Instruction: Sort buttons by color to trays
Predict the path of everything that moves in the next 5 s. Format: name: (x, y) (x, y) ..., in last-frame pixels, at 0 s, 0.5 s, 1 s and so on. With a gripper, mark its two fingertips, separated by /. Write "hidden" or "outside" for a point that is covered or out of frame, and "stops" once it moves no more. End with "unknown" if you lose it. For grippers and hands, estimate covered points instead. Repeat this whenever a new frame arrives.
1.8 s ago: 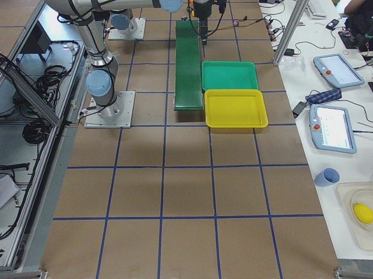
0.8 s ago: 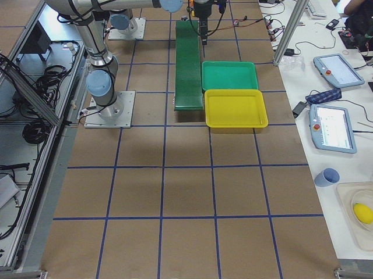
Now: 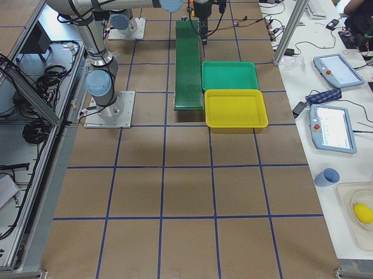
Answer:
robot's left gripper: outside outside outside outside outside outside outside/(189, 2) (195, 3)/(188, 5) (195, 2)/(190, 4) outside outside

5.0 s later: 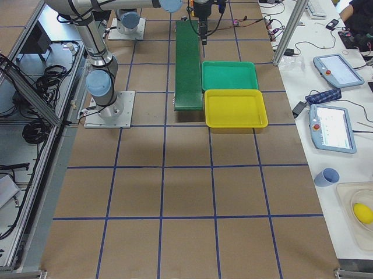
orange cylinder with white print: hidden hidden hidden (187, 25) (187, 28) (187, 30) (188, 33) (188, 35) (188, 37) (188, 39) (188, 41)
robot's left gripper: outside (199, 15)/(192, 16) (194, 24)/(187, 24) (190, 27)/(184, 28) (193, 24)/(181, 26) (197, 10)/(186, 12) outside/(183, 1) outside/(183, 2) outside outside/(189, 2) (196, 3)/(189, 5)

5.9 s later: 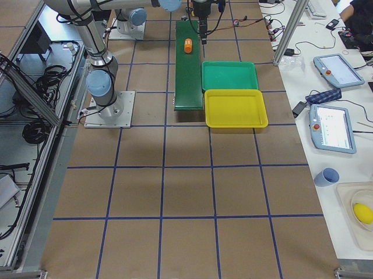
orange cylinder with white print: (188, 45) (188, 48) (188, 50) (188, 53) (188, 55) (188, 57) (188, 60) (188, 62) (188, 65) (188, 67) (188, 69)
plain orange cylinder: hidden hidden (194, 7) (194, 12) (193, 20) (192, 24) (189, 27) (187, 30) (185, 33) (186, 35) (186, 37)
robot's left gripper: (195, 4)/(191, 5) outside outside (198, 11)/(192, 10) (196, 20)/(190, 20) (193, 23)/(187, 23) (190, 26)/(184, 26) (189, 27)/(180, 26) (192, 23)/(182, 21) (197, 6)/(190, 5) outside/(192, 1)

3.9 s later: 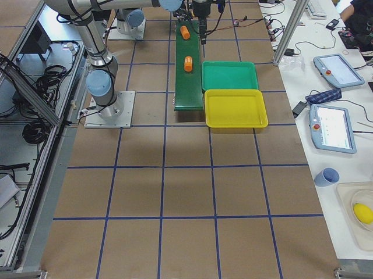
orange cylinder with white print: (188, 64) (188, 66) (188, 69) (188, 71) (189, 74) (189, 76) (189, 79) (189, 81) (189, 83) (189, 86) (189, 89)
plain orange cylinder: (185, 33) (185, 34) (186, 36) (186, 38) (186, 40) (186, 42) (186, 44) (187, 46) (187, 48) (187, 50) (187, 53)
robot's left gripper: (191, 25)/(181, 23) (195, 11)/(188, 9) outside/(192, 1) outside/(195, 3) (197, 0)/(195, 6) (194, 3)/(192, 8) (194, 5)/(192, 9) (194, 8)/(193, 10) (198, 2)/(196, 4) (202, 9)/(198, 9) (190, 21)/(185, 21)

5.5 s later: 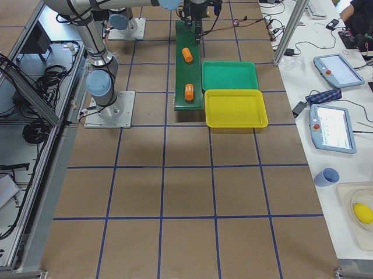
orange cylinder with white print: (189, 92) (189, 95) (189, 98) (189, 100) (190, 109) (190, 120) (189, 134) stops
plain orange cylinder: (187, 55) (187, 58) (187, 60) (187, 62) (187, 64) (187, 66) (188, 69) (188, 72) (188, 74) (188, 77) (188, 80)
green push button with black body: (187, 25) (187, 28) (186, 31) (185, 34) (185, 36) (185, 38) (185, 40) (185, 42) (185, 44) (185, 46) (185, 48)
robot's left gripper: (190, 26)/(185, 26) (188, 32)/(182, 32) (192, 28)/(183, 29) (192, 15)/(185, 17) (187, 12)/(180, 13) (185, 16)/(177, 17) (188, 16)/(178, 17) (188, 19)/(178, 20) (189, 20)/(179, 21) (188, 20)/(183, 21) (190, 15)/(186, 16)

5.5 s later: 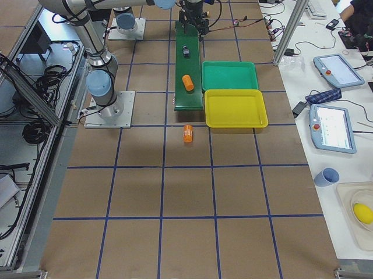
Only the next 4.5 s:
plain orange cylinder: (188, 83) (188, 86) (188, 89) (188, 92) (188, 95) (188, 98) (188, 101) (188, 104) (194, 114) (201, 125)
robot's left gripper: (193, 16)/(188, 17) (189, 28)/(184, 27) (189, 30)/(183, 29) (198, 15)/(186, 17) (195, 2)/(186, 6) (201, 4)/(195, 8) (203, 10)/(202, 16) (199, 12)/(202, 18) (200, 12)/(203, 18) (203, 11)/(205, 17)
robot's right gripper: (187, 34)/(201, 41) (181, 37)/(196, 43) (173, 44)/(188, 50) (173, 55)/(189, 58) (176, 71)/(192, 72) (179, 84)/(194, 83) (179, 87)/(194, 87) stops

